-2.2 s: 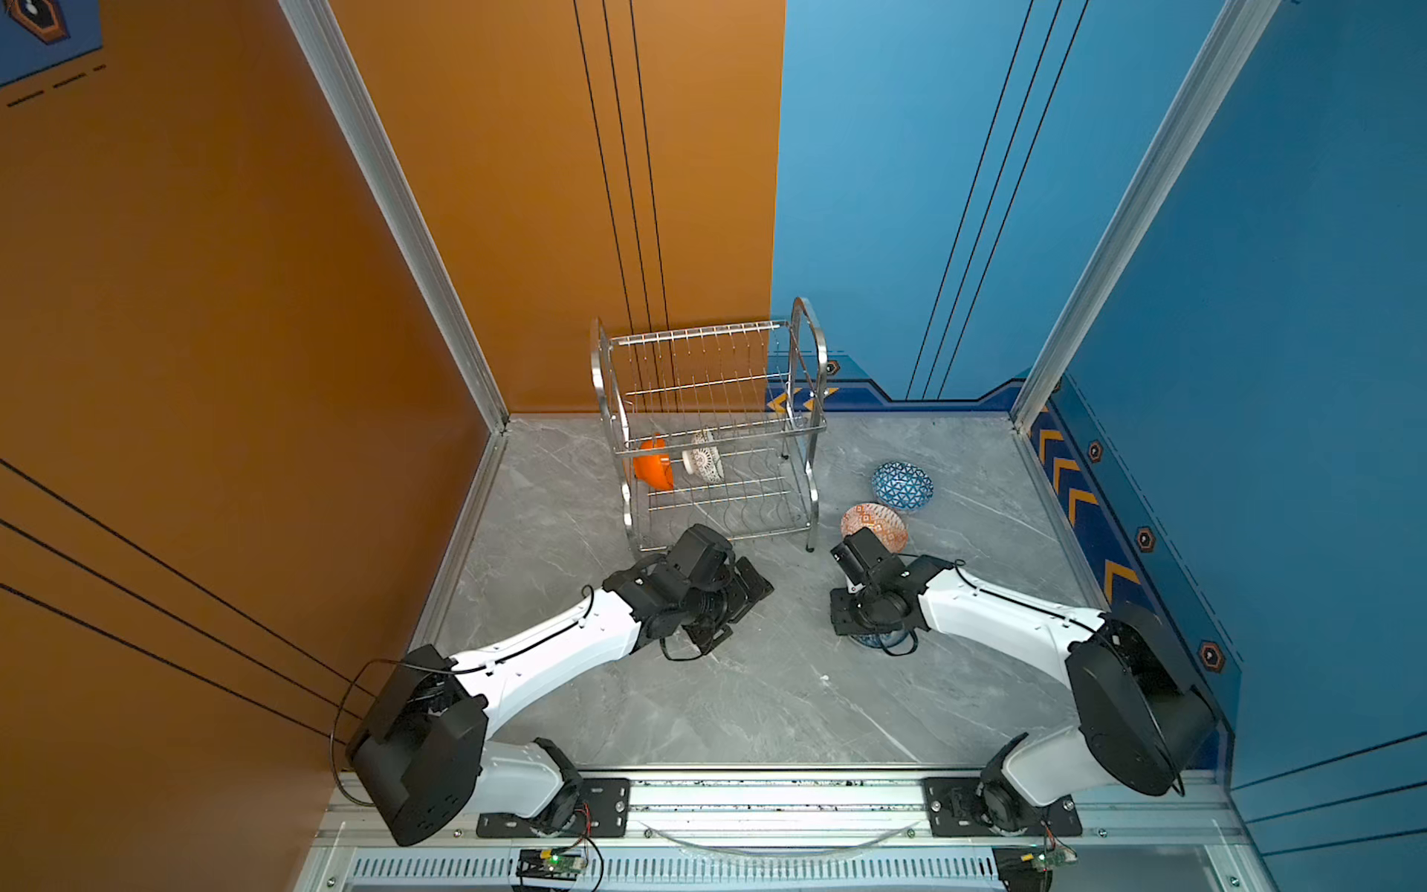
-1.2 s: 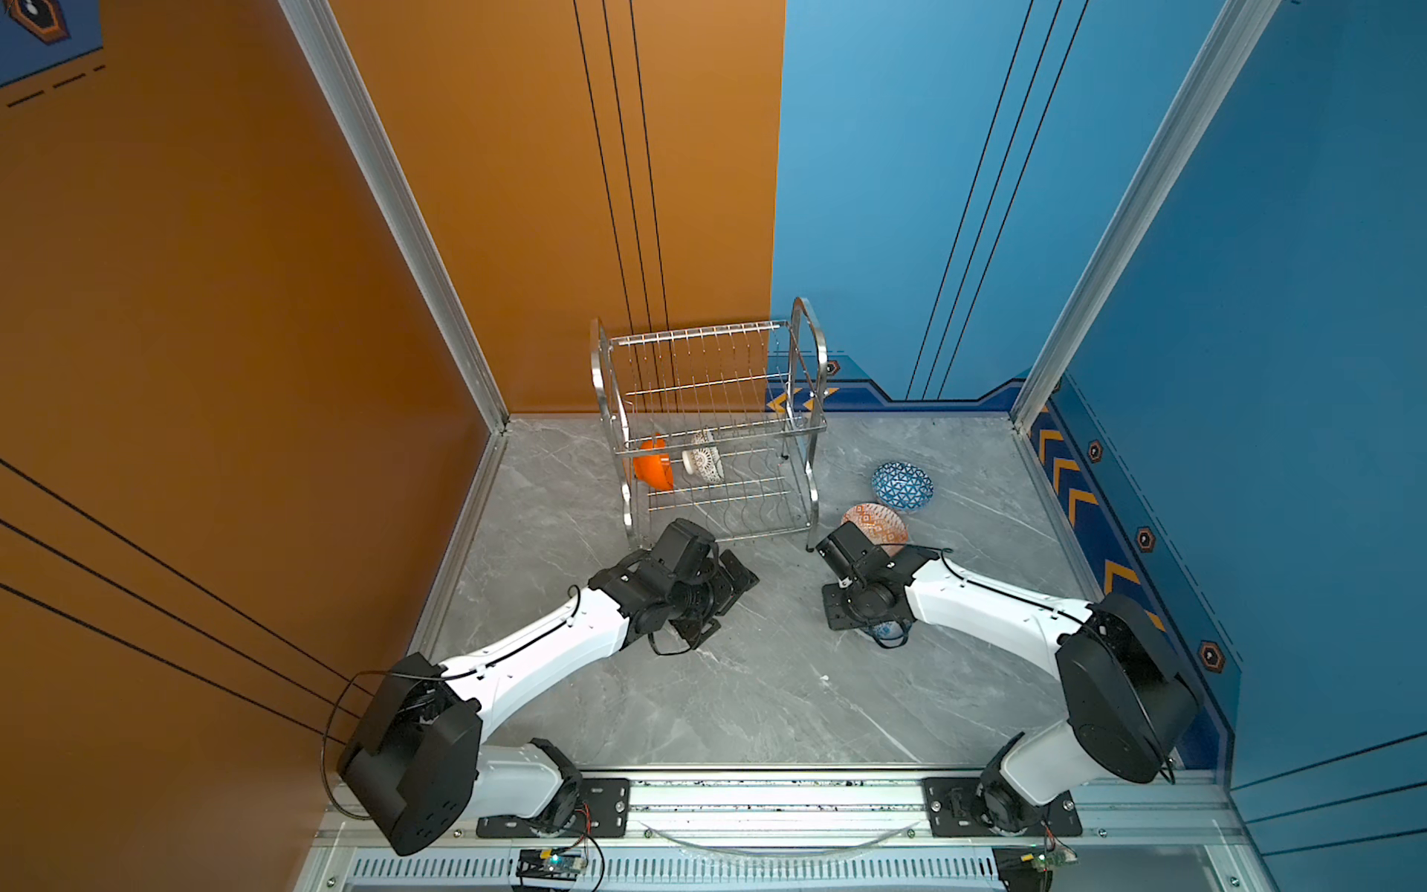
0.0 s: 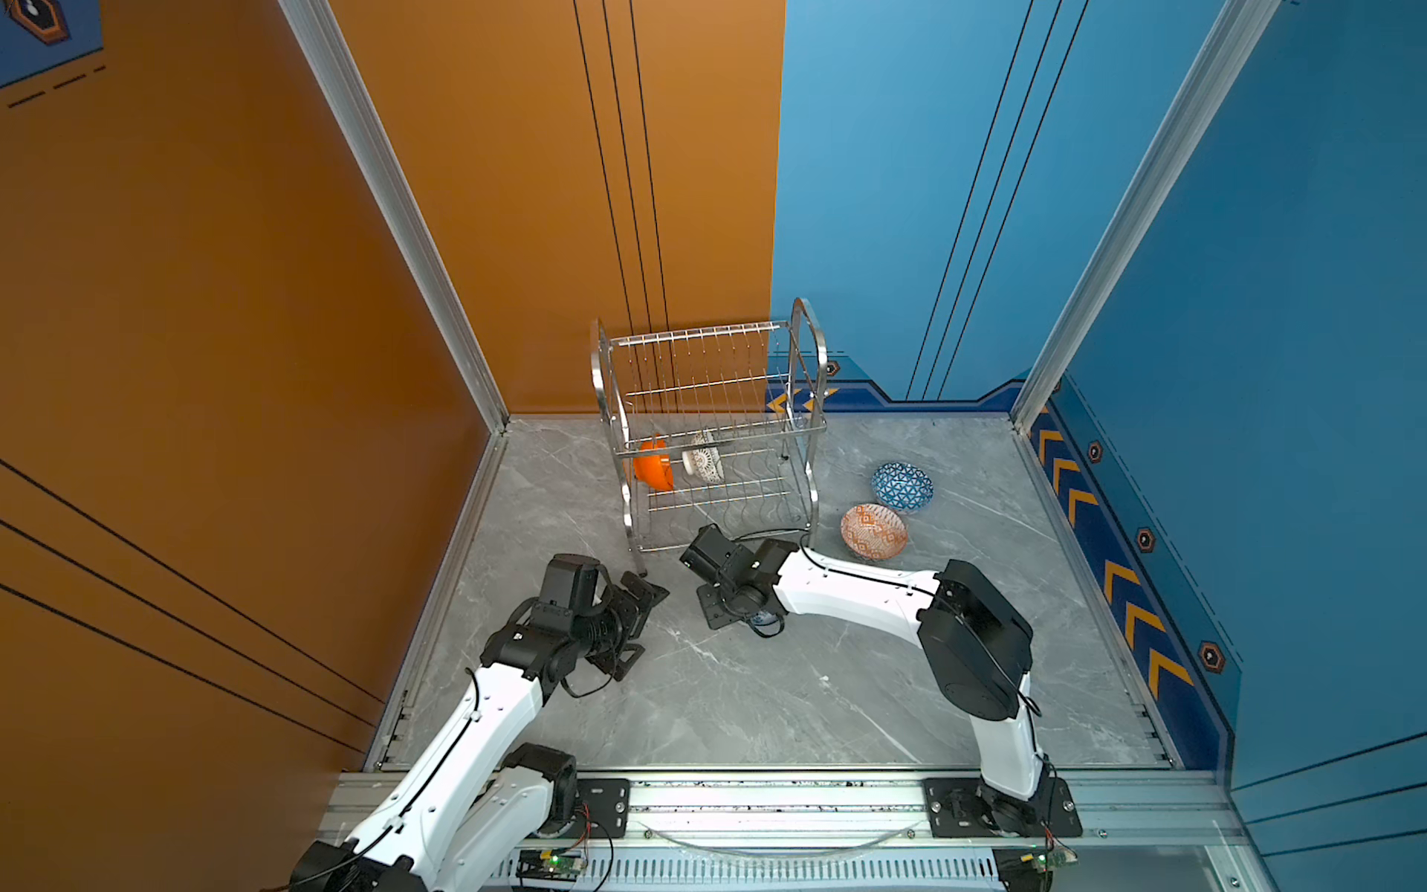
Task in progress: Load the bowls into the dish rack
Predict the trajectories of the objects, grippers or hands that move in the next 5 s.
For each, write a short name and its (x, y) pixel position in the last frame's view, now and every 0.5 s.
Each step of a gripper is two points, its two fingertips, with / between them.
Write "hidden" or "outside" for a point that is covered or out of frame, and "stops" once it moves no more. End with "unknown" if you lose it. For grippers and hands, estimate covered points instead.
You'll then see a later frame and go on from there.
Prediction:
blue and white floral bowl: (751, 604) (748, 603) (750, 601) (751, 600) (751, 600) (751, 600) (747, 597) (714, 575) (687, 552) (672, 530) (664, 523)
robot's right gripper: (720, 606)/(723, 605) (709, 614)/(720, 610) (716, 612)/(742, 603) (722, 604)/(756, 592) (718, 635)/(747, 619) (727, 614)/(731, 612) (709, 604)/(712, 602) (693, 559)/(695, 559) (670, 527)/(671, 528) (671, 505)/(672, 507) (661, 492)/(662, 494)

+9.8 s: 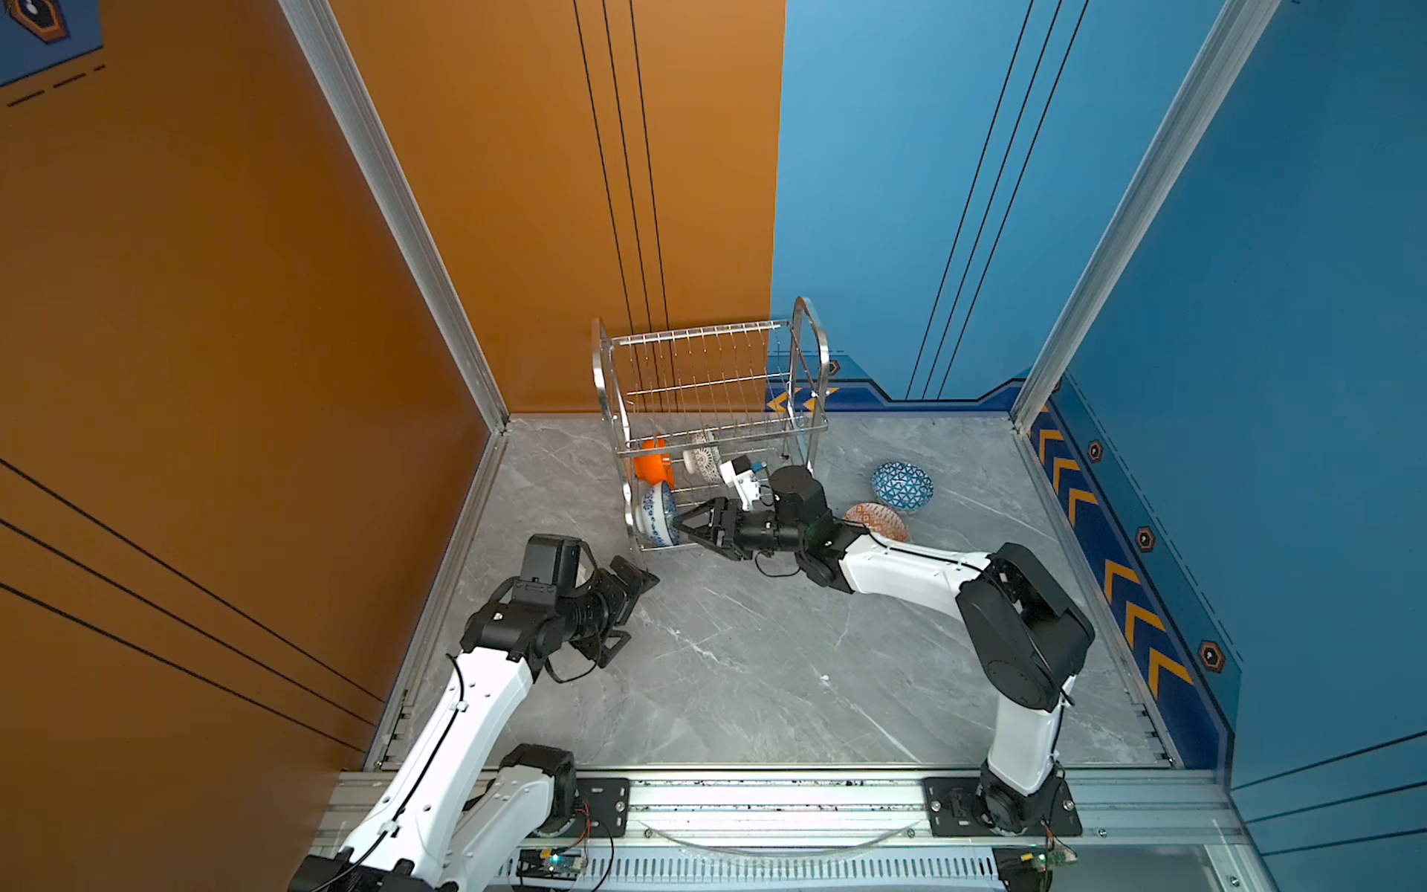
red patterned bowl with blue zigzag exterior: (874, 531) hidden hidden (874, 531) (874, 531) (871, 532) (855, 563) (792, 596) (753, 593) (734, 586) (734, 586)
robot's left gripper: (631, 633)/(657, 580) (656, 625)/(691, 577) (715, 612)/(758, 575) (786, 582)/(832, 554) (805, 575)/(854, 551) (799, 573)/(849, 551) (791, 574)/(841, 554) (734, 591)/(785, 568) (673, 620)/(720, 589) (649, 626)/(694, 590) (635, 623)/(674, 581)
robot's right gripper: (674, 524)/(689, 536) (714, 525)/(740, 538) (815, 520)/(854, 533) (888, 525)/(933, 551) (889, 532)/(914, 545) (897, 542)/(904, 545) (887, 573)/(889, 574) (826, 606)/(828, 606) (769, 589)/(771, 589) (759, 582)/(776, 581) (740, 589)/(775, 576)

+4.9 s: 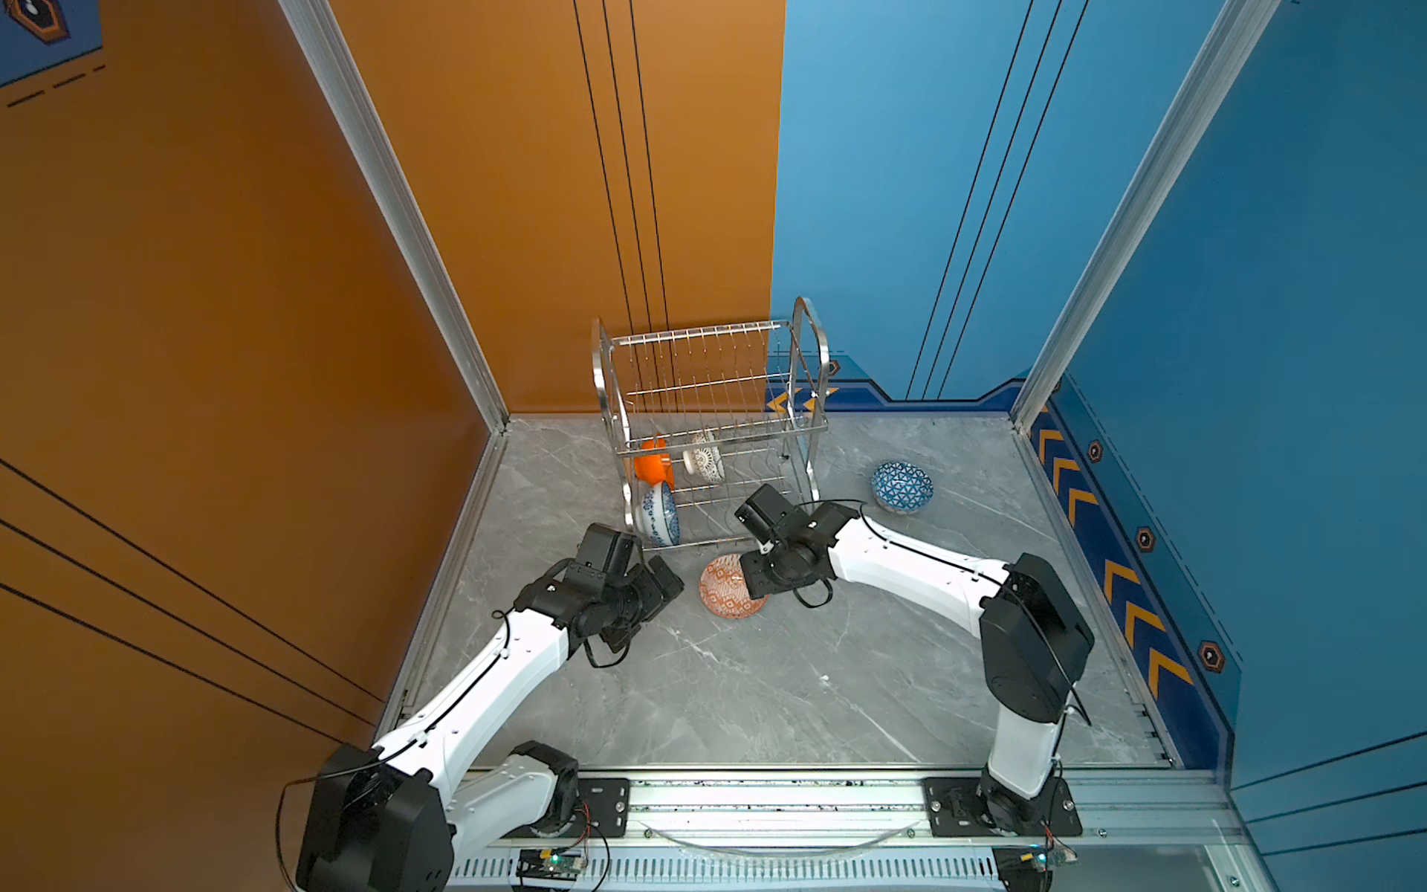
red patterned bowl with blue zigzag exterior: (734, 586) (734, 586) hidden hidden (726, 573) (707, 536) (695, 516) stops
robot's left gripper: (641, 623)/(682, 583) (622, 621)/(654, 574) (616, 631)/(645, 582) (616, 632)/(643, 582) (616, 624)/(645, 574) stops
robot's right gripper: (748, 585)/(780, 576) (695, 614)/(730, 587) (711, 624)/(729, 606) (709, 618)/(712, 616) (697, 574)/(699, 573) (686, 521)/(688, 522) (685, 498)/(686, 498) (693, 491)/(694, 492) (696, 488)/(697, 489) (689, 484)/(690, 485) (686, 484)/(686, 485)

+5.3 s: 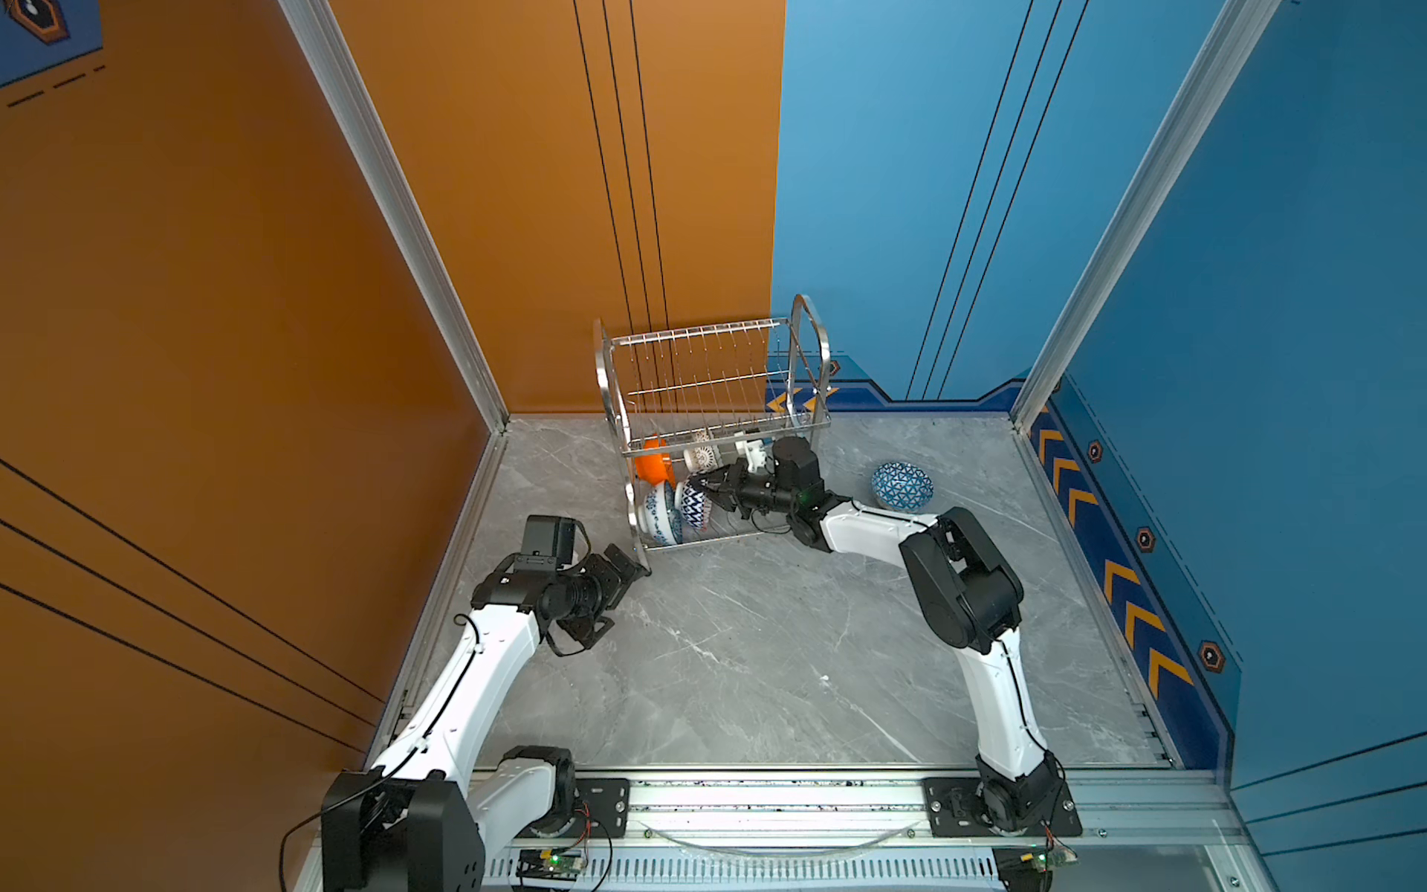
robot's left gripper: (614, 619)/(645, 570) (614, 617)/(645, 568) (613, 615)/(644, 566) (612, 617)/(643, 568) (614, 622)/(645, 573) (615, 625)/(646, 576) (617, 627)/(650, 579) (624, 629)/(660, 583) (657, 606)/(702, 571) (703, 580)/(753, 553) (712, 576)/(763, 553)
robot's right gripper: (691, 481)/(692, 483) (692, 491)/(692, 492) (691, 498)/(693, 499) (691, 506)/(698, 512) (696, 508)/(707, 518) (697, 505)/(713, 519) (704, 505)/(726, 524) (722, 520)/(748, 535) (808, 531)/(846, 546) (922, 509)/(963, 547) (905, 484)/(939, 510)

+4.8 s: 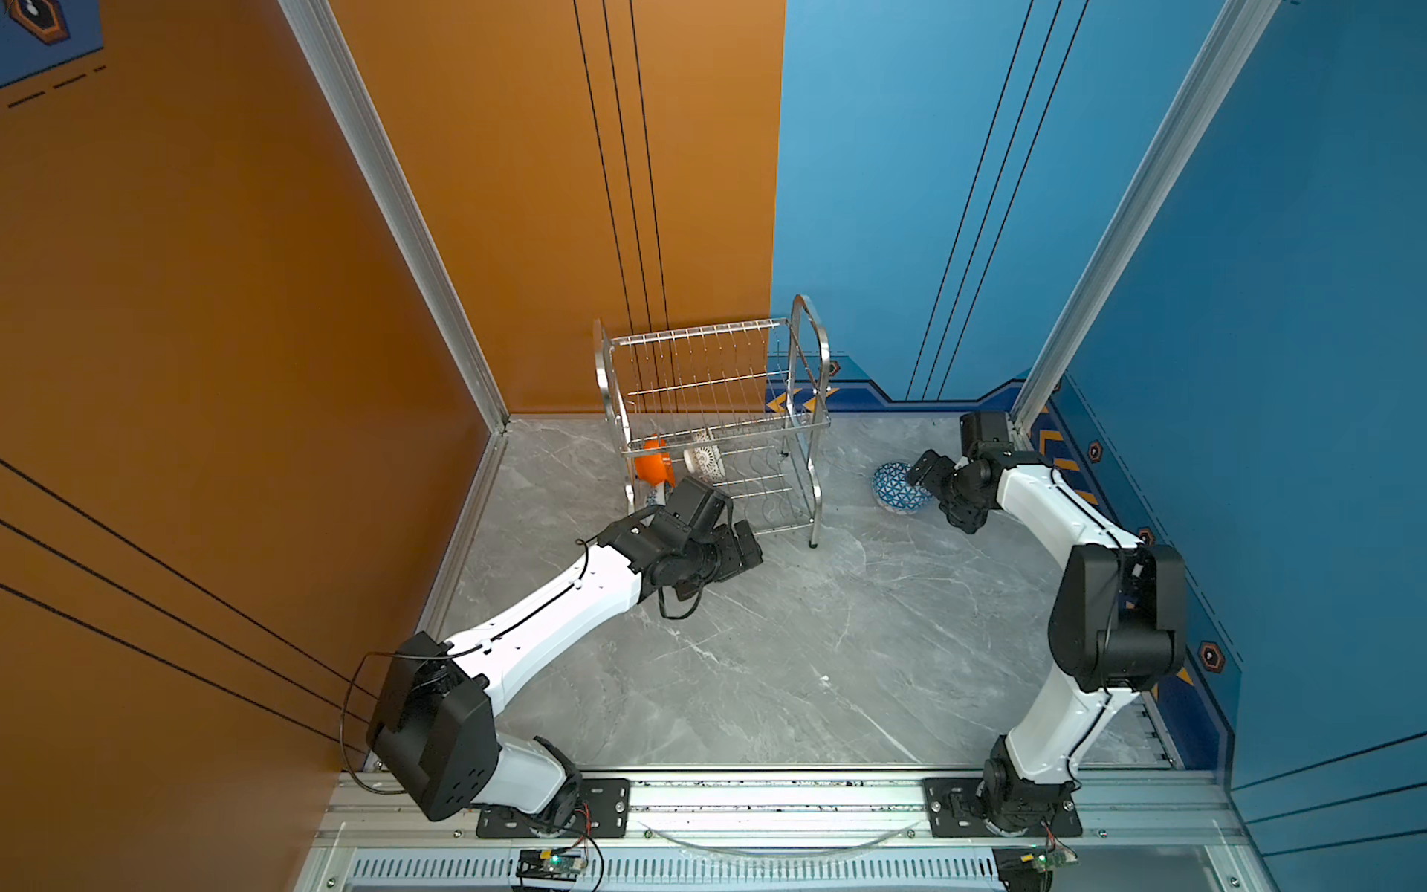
dark blue triangle-patterned bowl: (901, 486) (900, 490) (900, 503) (853, 561) (771, 589) (766, 583) (760, 578) (760, 578) (760, 578) (765, 586) (767, 559)
robot's left gripper: (711, 576)/(761, 551) (710, 573)/(761, 549) (708, 573)/(760, 551) (709, 576)/(760, 555) (703, 590)/(753, 569) (707, 594)/(750, 577) (717, 589)/(750, 576) (723, 595)/(746, 584) (728, 599)/(742, 593) (737, 599)/(740, 598) (726, 570)/(729, 569)
robot's right gripper: (909, 480)/(949, 515) (912, 498)/(934, 513) (925, 517)/(927, 518) (878, 583)/(881, 584) (799, 590)/(801, 590) (780, 580)/(793, 578) (774, 555)/(811, 549) (776, 548)/(826, 543) (788, 547)/(838, 544) (803, 550)/(854, 550) (834, 546)/(886, 554)

